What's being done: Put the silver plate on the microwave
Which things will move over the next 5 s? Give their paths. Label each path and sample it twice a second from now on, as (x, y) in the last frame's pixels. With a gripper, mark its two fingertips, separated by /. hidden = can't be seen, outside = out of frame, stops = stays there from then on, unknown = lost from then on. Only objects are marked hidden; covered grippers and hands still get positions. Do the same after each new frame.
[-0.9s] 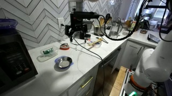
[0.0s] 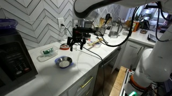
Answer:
silver plate: (64, 62) (64, 62) (64, 62) (63, 62) (61, 61) (56, 48) (51, 31) (45, 15) (30, 12) (15, 9) (4, 7)
gripper: (81, 50)/(72, 51) (81, 55)/(72, 56) (75, 55)/(67, 56) (72, 59)/(66, 60) (69, 60)/(68, 60) (64, 47)/(64, 47) (65, 35)/(65, 35) (55, 17)/(55, 17) (31, 7)/(31, 7) (29, 8)/(28, 8) (13, 14)/(12, 13)

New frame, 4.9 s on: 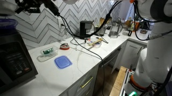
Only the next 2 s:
gripper: (17, 12)/(17, 12) (5, 15)/(4, 14) (1, 17)/(0, 17) (2, 20)/(0, 19) (5, 16)/outside

